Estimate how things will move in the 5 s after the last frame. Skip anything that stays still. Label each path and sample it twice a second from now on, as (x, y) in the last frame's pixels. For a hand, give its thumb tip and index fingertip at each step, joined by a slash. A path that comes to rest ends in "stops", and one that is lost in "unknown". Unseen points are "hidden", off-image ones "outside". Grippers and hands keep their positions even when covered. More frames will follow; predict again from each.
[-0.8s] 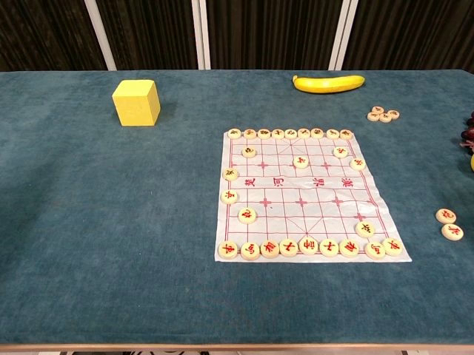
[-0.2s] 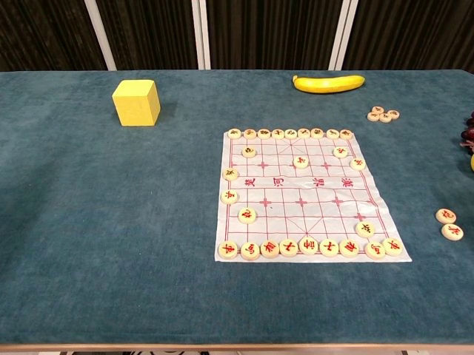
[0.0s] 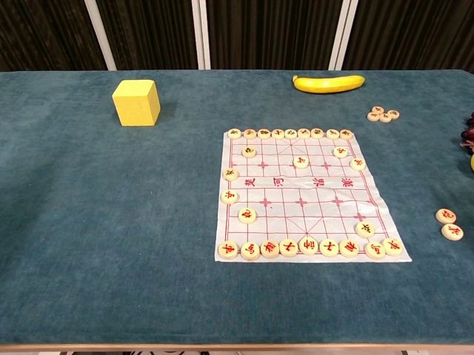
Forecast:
black and silver robot hand: outside outside (463, 188)/(424, 133) (434, 224)/(402, 181) (417, 250)/(391, 213) (413, 259)/(391, 227) (410, 260)/(392, 231) (406, 259)/(390, 235) (402, 258)/(390, 236) (399, 258)/(388, 237) (398, 257)/(388, 237)

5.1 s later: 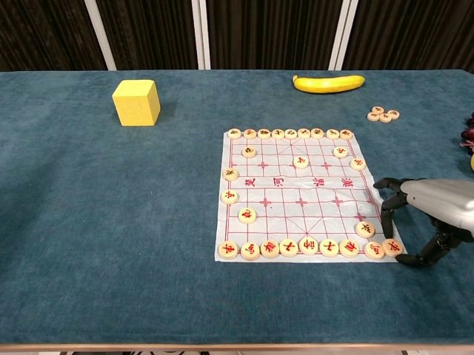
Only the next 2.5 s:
round wooden chess piece with red chariot character: (393, 248) (391, 240) (387, 232) stops
black and silver robot hand: (398, 257)/(388, 237) (396, 250)/(388, 229) (393, 241)/(384, 221) (392, 239)/(384, 220) (392, 240)/(378, 217) (404, 221)/(381, 185)

